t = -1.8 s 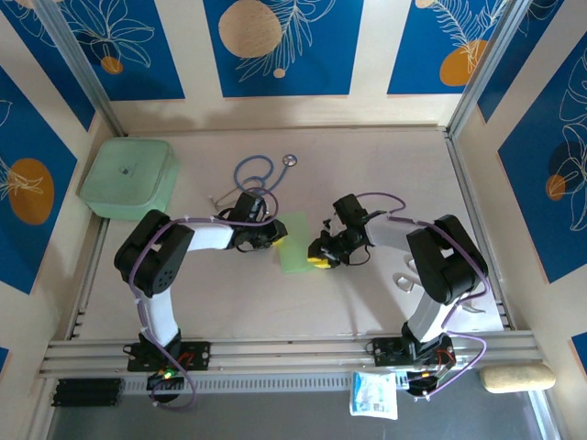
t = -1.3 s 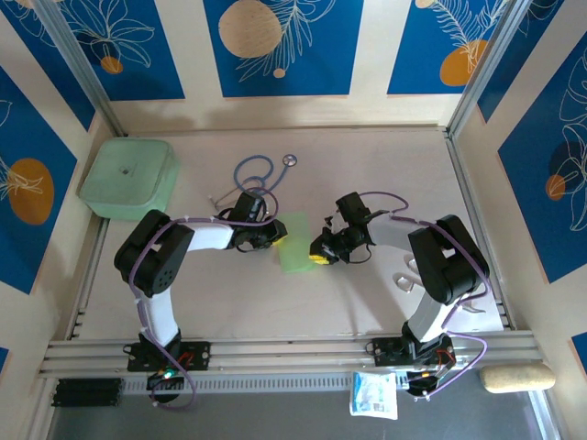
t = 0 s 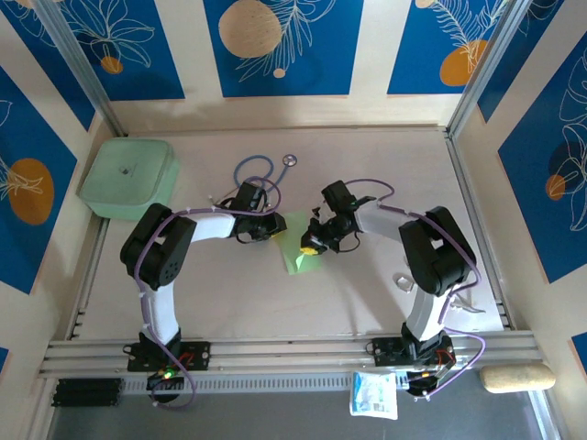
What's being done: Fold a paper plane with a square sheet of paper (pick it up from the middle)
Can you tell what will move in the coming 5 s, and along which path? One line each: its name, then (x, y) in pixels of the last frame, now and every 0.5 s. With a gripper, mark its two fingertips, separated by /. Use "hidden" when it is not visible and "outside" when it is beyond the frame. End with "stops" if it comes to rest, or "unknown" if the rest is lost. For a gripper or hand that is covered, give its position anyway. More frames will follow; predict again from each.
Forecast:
robot's left gripper: (281, 231)/(285, 229) (282, 232)/(285, 230) (282, 232)/(286, 230) (282, 232)/(286, 230) (282, 232)/(286, 230) (282, 232)/(286, 230) (282, 232)/(286, 230) (270, 223)/(276, 219) (269, 230)/(275, 226) (285, 238)/(285, 238) (287, 243)/(287, 243)
robot's right gripper: (302, 250)/(303, 250) (296, 246)/(296, 246) (293, 247)/(293, 247) (292, 248)/(292, 248) (292, 248)/(293, 248) (292, 248)/(293, 248) (292, 248)/(293, 249) (286, 244)/(294, 248) (286, 244)/(294, 248) (293, 249)/(293, 249) (293, 249)/(293, 249)

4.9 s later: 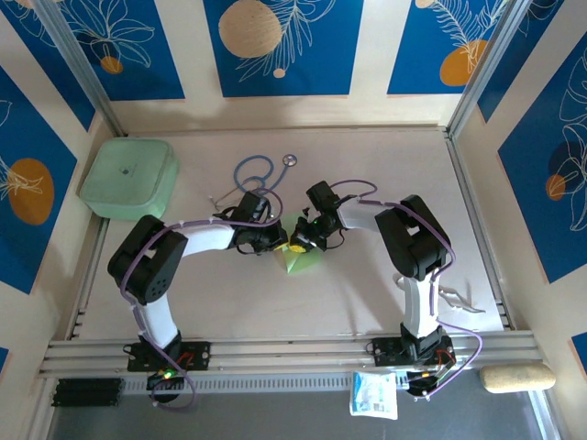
robot's left gripper: (287, 243)/(287, 243) (285, 247)/(285, 247) (284, 247)/(285, 247) (285, 247)/(285, 247) (285, 247)/(285, 247) (286, 244)/(286, 244) (286, 238)/(287, 238) (288, 251)/(290, 250) (291, 256)/(293, 256) (290, 259)/(292, 258) (289, 262)/(289, 262)

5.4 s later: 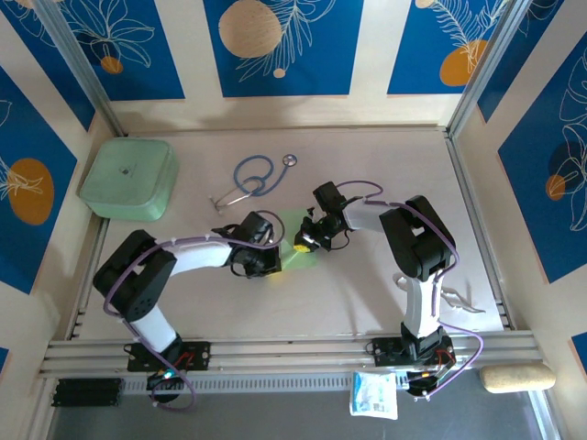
robot's left gripper: (279, 271)/(279, 271) (288, 256)/(288, 256) (286, 260)/(286, 260) (286, 260)/(286, 260) (286, 258)/(286, 258) (284, 263)/(284, 263) (285, 262)/(285, 262) (284, 258)/(285, 258) (290, 238)/(293, 237) (282, 243)/(283, 242) (282, 243)/(284, 242)
robot's right gripper: (298, 248)/(298, 248) (298, 248)/(298, 248) (297, 247)/(297, 247) (292, 251)/(293, 251) (292, 253)/(292, 253) (292, 251)/(293, 251) (303, 237)/(303, 237) (317, 214)/(318, 215) (312, 228)/(320, 234) (305, 237)/(312, 243) (301, 242)/(307, 246)

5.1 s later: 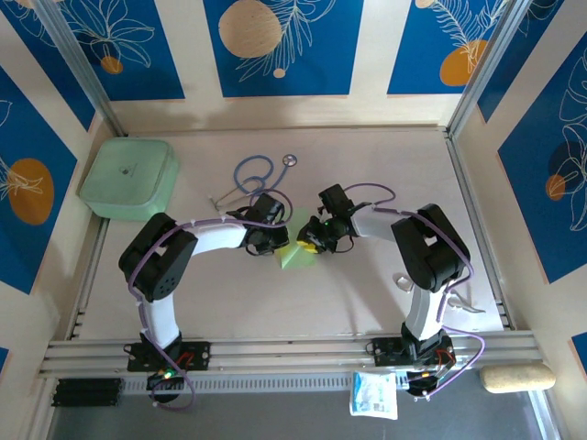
light green folded paper: (295, 238) (295, 238) (295, 237) (292, 225) (288, 213) (285, 209) (285, 208) (286, 211) (273, 208) (256, 208) (265, 233)
robot's left gripper: (282, 243)/(284, 242) (282, 242)/(284, 242) (282, 242)/(284, 241) (263, 234)/(273, 227) (266, 239)/(279, 219) (275, 227)/(282, 215) (278, 220)/(282, 214) (279, 218)/(280, 216) (268, 225)/(268, 224) (248, 218)/(249, 219) (266, 239)/(277, 243)
robot's right gripper: (300, 243)/(306, 247) (297, 243)/(301, 246) (294, 242)/(297, 244) (295, 242)/(295, 242) (291, 212)/(291, 212) (289, 210)/(289, 211) (288, 209)/(289, 210) (289, 212)/(291, 214) (317, 203)/(326, 212) (344, 198)/(359, 207) (356, 200)/(370, 211)

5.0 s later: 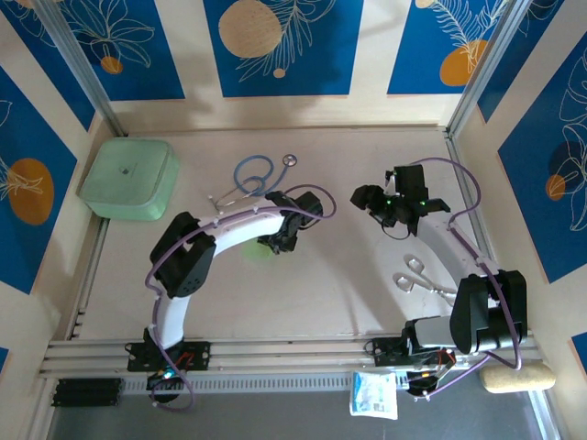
light green folded paper: (265, 233) (265, 233) (265, 233) (273, 236) (282, 239) (290, 242) stops
robot's left gripper: (266, 239)/(276, 243) (250, 228)/(275, 223) (200, 242)/(227, 226) (207, 245)/(232, 229) (230, 244)/(252, 229) (259, 256)/(279, 244) (266, 258)/(281, 247) (271, 258)/(282, 250) (277, 259)/(286, 251) stops
robot's right gripper: (355, 200)/(370, 211) (329, 210)/(344, 219) (261, 234)/(275, 237) (264, 246)/(277, 246) (291, 254)/(303, 250) (295, 241)/(307, 244) stops

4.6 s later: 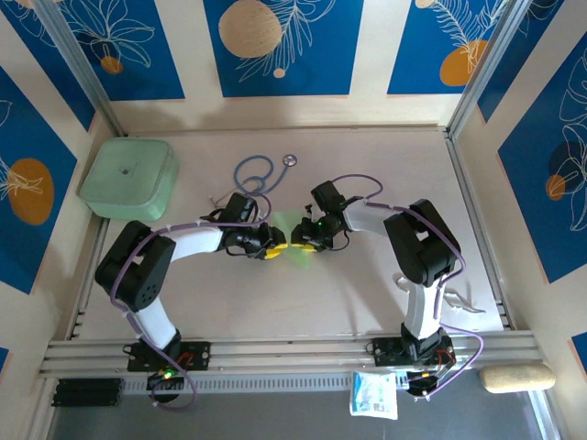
robot's left gripper: (280, 251)/(286, 245) (277, 256)/(284, 248) (278, 254)/(282, 248) (278, 249)/(279, 248) (278, 242)/(278, 242) (278, 243)/(278, 243) (278, 243)/(278, 243) (278, 243)/(278, 243) (271, 245)/(275, 239) (271, 230)/(277, 224) (280, 238)/(283, 236)
robot's right gripper: (295, 245)/(304, 248) (295, 244)/(304, 247) (295, 244)/(304, 247) (294, 231)/(308, 232) (288, 253)/(300, 241) (285, 267)/(293, 251) (285, 259)/(291, 247) (285, 250)/(289, 244) (286, 251)/(286, 251) (286, 261)/(286, 261) (290, 261)/(290, 261)

